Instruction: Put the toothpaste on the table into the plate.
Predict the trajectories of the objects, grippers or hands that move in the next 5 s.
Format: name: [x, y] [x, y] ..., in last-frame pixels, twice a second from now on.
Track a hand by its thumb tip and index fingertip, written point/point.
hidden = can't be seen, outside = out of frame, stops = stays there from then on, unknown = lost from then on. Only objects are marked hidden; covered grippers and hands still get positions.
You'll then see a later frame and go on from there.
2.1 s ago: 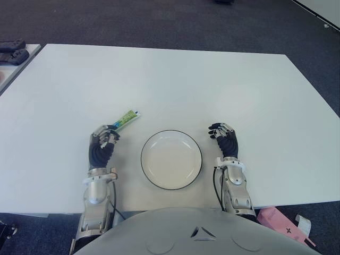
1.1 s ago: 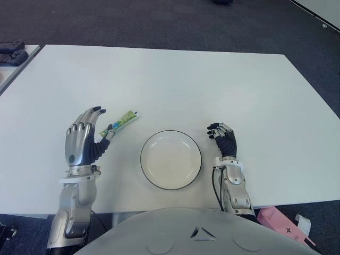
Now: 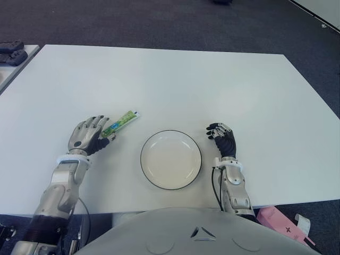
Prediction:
left robot hand: [115, 134]/[109, 119] [117, 140]/[110, 125] [116, 139]/[113, 125] [116, 138]/[114, 124] [116, 137]/[115, 123] [116, 135]/[115, 122] [110, 132]/[113, 123] [109, 132]/[111, 124] [108, 132]/[109, 124] [106, 132]/[107, 124] [105, 133]/[105, 125]

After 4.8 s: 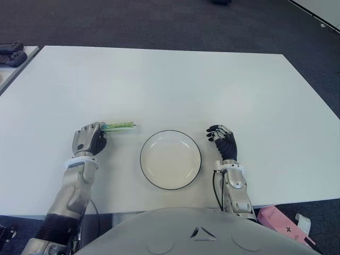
green toothpaste tube: [112, 127] [112, 127] [117, 122] [136, 121] [155, 120] [169, 123] [176, 130] [182, 137] [183, 140] [180, 142] [174, 149]
left robot hand: [105, 132]/[106, 125] [104, 134]/[105, 126] [113, 131]/[110, 123] [130, 128]/[130, 119] [147, 125]/[150, 116] [159, 126]/[164, 116] [164, 130]/[170, 122] [169, 135]/[176, 128] [175, 143]/[178, 123] [181, 150]/[178, 114] [180, 149]/[174, 112]

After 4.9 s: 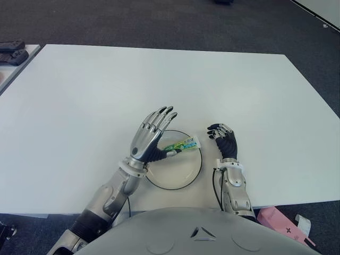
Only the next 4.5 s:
left robot hand: [181, 150]/[177, 113] [176, 143]/[161, 106] [156, 132]/[140, 108] [125, 127]/[121, 120] [117, 133]/[117, 125] [118, 134]/[119, 127] [121, 133]/[125, 128] [126, 132]/[130, 127] [129, 131]/[133, 127] [130, 132]/[134, 127]

